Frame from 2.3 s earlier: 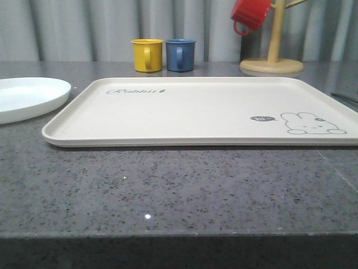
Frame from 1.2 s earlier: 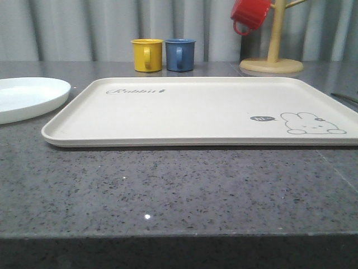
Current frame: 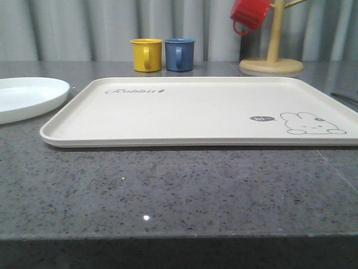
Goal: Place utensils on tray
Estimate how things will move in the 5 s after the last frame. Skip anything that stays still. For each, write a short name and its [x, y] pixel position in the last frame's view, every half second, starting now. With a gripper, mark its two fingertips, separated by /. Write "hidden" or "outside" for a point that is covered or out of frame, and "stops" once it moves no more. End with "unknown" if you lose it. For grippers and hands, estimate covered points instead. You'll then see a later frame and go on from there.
white plate: [6, 100] [6, 100] [6, 100] [6, 100] [6, 100] [7, 100] [17, 82] [78, 71] [131, 95] [142, 109] [142, 109]
robot's left gripper: outside outside outside outside outside outside outside [39, 38]/[40, 37] [97, 86]/[98, 85] [82, 81]/[103, 78] outside

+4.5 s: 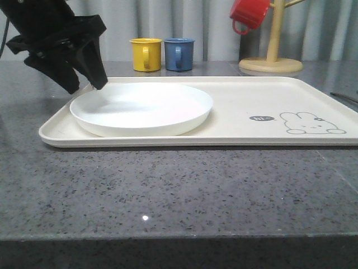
metal fork: [350, 101] [350, 101] [350, 101] [350, 101] [350, 101] [349, 101] [341, 72] [269, 85] [245, 109] [244, 113] [244, 113]
robot's left gripper: [81, 79]/[102, 77] outside outside outside stops
robot's right gripper: outside outside outside outside outside outside outside [247, 64]/[252, 64] [240, 101]/[247, 102] [261, 38]/[284, 37] outside

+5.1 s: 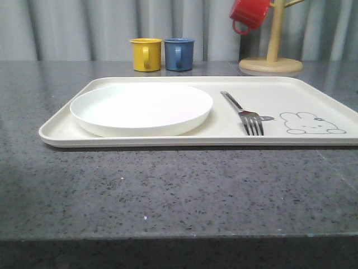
metal chopsticks: hidden hidden hidden [328, 81] [281, 100] [269, 110] stops
robot's right gripper: outside outside outside outside [286, 103]/[296, 106] [283, 104]/[304, 110] outside outside outside outside outside

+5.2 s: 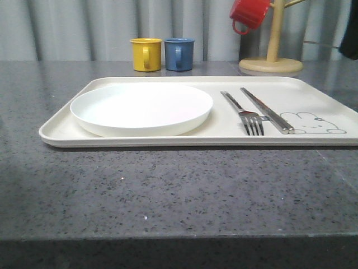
metal spoon: [347, 52] [309, 100] [301, 111] stops
robot's right gripper: outside [295, 94]/[300, 95] [295, 65]/[319, 71] outside outside outside outside outside outside outside outside

